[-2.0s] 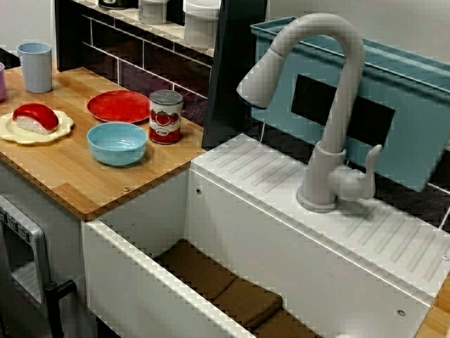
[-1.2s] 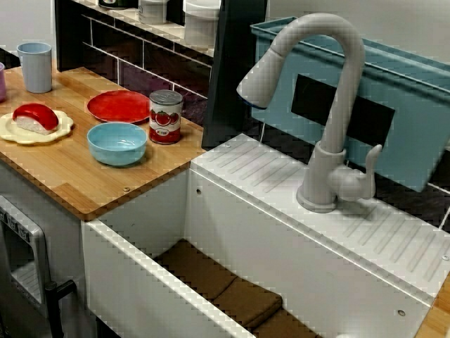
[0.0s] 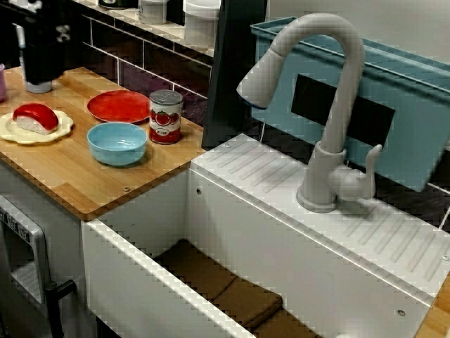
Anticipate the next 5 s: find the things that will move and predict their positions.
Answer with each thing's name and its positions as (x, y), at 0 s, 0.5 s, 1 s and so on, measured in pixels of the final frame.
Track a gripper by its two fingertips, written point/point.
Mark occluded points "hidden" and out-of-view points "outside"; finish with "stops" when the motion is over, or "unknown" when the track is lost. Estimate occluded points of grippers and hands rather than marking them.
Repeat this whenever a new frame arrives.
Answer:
black robot gripper: (39, 82)/(37, 63) (86, 80)/(71, 62) (124, 80)/(101, 62) (135, 104)/(119, 82) (132, 119)/(112, 96) (125, 127)/(102, 104) (127, 137)/(100, 115) (130, 135)/(105, 113) (130, 134)/(106, 112) (132, 137)/(109, 115) (138, 149)/(114, 127)

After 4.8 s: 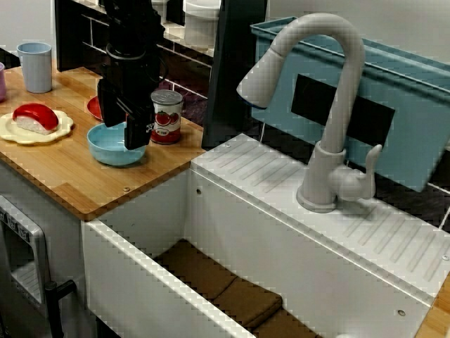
light blue bowl: (117, 144) (117, 144) (117, 144) (109, 142) (98, 137) (94, 115) (91, 92) (85, 82) (77, 75) (68, 74) (61, 79)
black robot gripper: (136, 147)/(113, 125) (139, 152)/(116, 130) (137, 161)/(112, 139) (128, 163)/(111, 148) (117, 158)/(110, 147) (112, 135)/(105, 123) (109, 109)/(102, 98) (103, 99)/(96, 89) (93, 92)/(87, 82) (84, 90)/(78, 81) (77, 95)/(71, 86)

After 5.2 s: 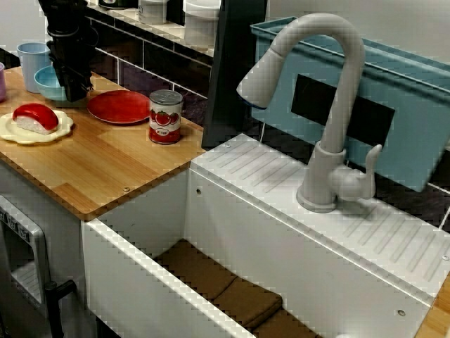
black robot gripper: (76, 99)/(70, 89) (80, 100)/(69, 89) (84, 101)/(68, 88) (86, 100)/(67, 87) (77, 93)/(62, 80) (68, 94)/(63, 77) (60, 100)/(71, 83) (47, 104)/(67, 89) (32, 105)/(54, 89) (16, 105)/(40, 89) (8, 105)/(33, 88)

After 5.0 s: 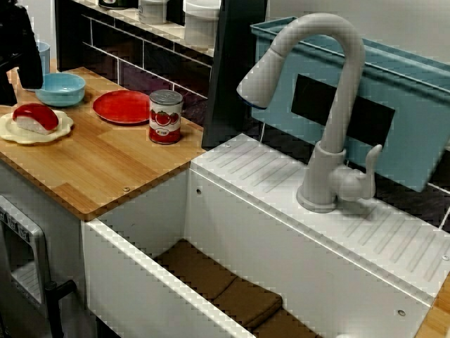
red and white toy sushi: (35, 118) (35, 118) (35, 118) (35, 118) (35, 118) (34, 118) (41, 113) (61, 106) (82, 99) (101, 95) (107, 90)
black robot gripper: (8, 105)/(33, 88) (16, 108)/(40, 90) (25, 111)/(48, 93) (22, 116)/(46, 98) (22, 122)/(44, 104) (22, 132)/(41, 113) (33, 122)/(47, 107) (55, 115)/(65, 100) (77, 108)/(83, 94) (98, 104)/(101, 89) (106, 99)/(107, 85)

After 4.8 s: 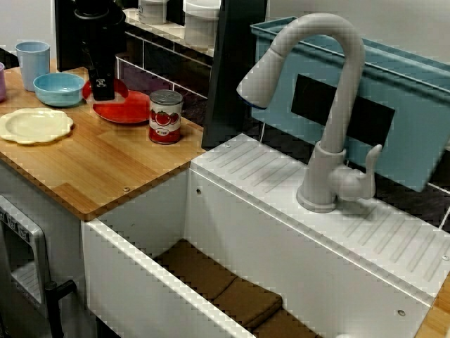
red and white toy sushi: (105, 91) (110, 90) (116, 101) (118, 108) stops
black robot gripper: (103, 99)/(105, 85) (110, 98)/(109, 84) (113, 96)/(110, 78) (108, 94)/(104, 75) (96, 92)/(89, 74) (84, 90)/(75, 74) (71, 89)/(60, 73) (77, 87)/(54, 74) (90, 97)/(58, 87) (100, 99)/(68, 90) (106, 101)/(73, 94)

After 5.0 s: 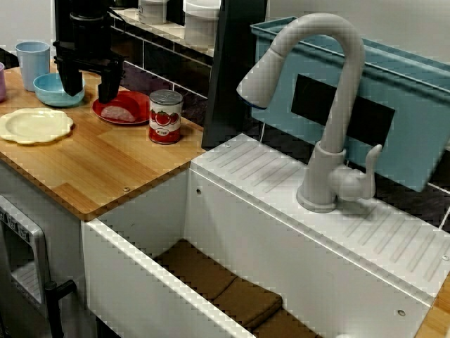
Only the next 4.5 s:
black robot gripper: (106, 101)/(73, 94) (95, 96)/(66, 86) (88, 92)/(64, 80) (80, 89)/(63, 73) (75, 95)/(60, 79) (71, 101)/(57, 85) (70, 101)/(56, 85) (66, 101)/(57, 89) (64, 102)/(57, 92) (63, 102)/(58, 93)

